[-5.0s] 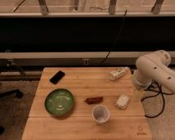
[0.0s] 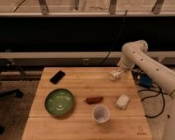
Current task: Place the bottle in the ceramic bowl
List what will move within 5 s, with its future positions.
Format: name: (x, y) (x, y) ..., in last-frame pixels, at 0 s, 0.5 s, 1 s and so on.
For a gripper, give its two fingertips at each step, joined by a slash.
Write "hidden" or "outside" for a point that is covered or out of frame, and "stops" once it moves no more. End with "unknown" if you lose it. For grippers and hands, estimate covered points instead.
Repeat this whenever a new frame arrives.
robot's right gripper: (122, 83)/(118, 67) (120, 83)/(116, 68) (119, 83)/(115, 68) (118, 83)/(114, 69) (116, 82)/(112, 69) (116, 82)/(112, 69) (115, 83)/(111, 69) (114, 83)/(110, 70) (114, 83)/(110, 70) (114, 83)/(110, 70) (115, 82)/(110, 70)

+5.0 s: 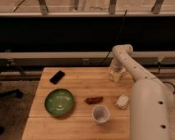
small white plastic bottle: (117, 74) (115, 73) (113, 73) (110, 73) (108, 73) (106, 73) (103, 73) (101, 73) (98, 73) (96, 73) (94, 73)
robot's right gripper: (115, 82)/(110, 70) (118, 82)/(112, 70) (118, 82)/(114, 73) (116, 78)/(115, 76) (114, 77)/(114, 76) (110, 75)/(109, 75) (105, 74)/(105, 73) (103, 73)/(102, 73) (97, 74)/(97, 73) (94, 75)/(93, 74) (92, 75)/(91, 75)

